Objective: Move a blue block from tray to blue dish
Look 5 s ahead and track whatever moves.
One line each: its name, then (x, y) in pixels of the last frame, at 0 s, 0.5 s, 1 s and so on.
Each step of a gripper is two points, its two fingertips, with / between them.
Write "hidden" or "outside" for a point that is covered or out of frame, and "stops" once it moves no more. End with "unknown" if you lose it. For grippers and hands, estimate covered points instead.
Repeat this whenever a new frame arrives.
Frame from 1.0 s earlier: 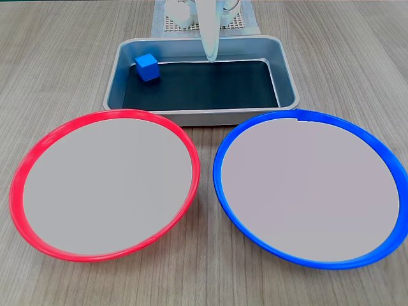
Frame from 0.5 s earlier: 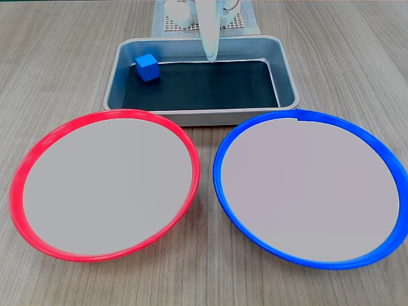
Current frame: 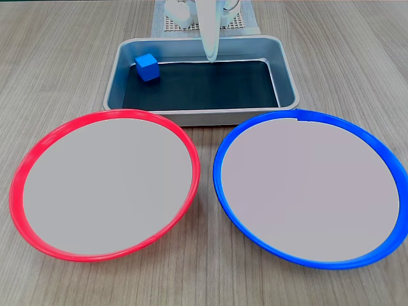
blue block: (147, 68) (147, 68) (147, 68) (147, 68) (147, 68) (146, 68) (145, 68) (176, 54) (206, 39) (243, 68) (284, 125)
white robot gripper: (212, 62)/(211, 57) (210, 62)/(209, 58) outside (128, 19)/(168, 27) (107, 44)/(161, 47) (119, 58)/(159, 58) (130, 73)/(158, 69) (160, 59)/(189, 54) (190, 46)/(221, 39) (226, 72)/(258, 70) (266, 126)/(300, 132)

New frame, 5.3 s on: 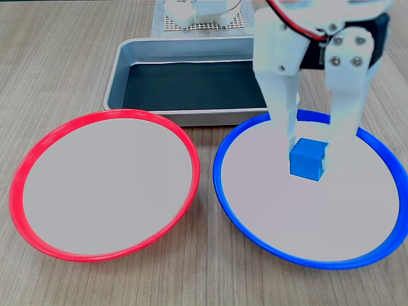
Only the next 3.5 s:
blue block: (309, 159) (300, 166) (307, 199) stops
white robot gripper: (291, 158)/(325, 169) (284, 162)/(314, 177) (284, 151)/(395, 191) (259, 39)/(261, 35) (207, 54)/(207, 47) (205, 59)/(205, 54) stops

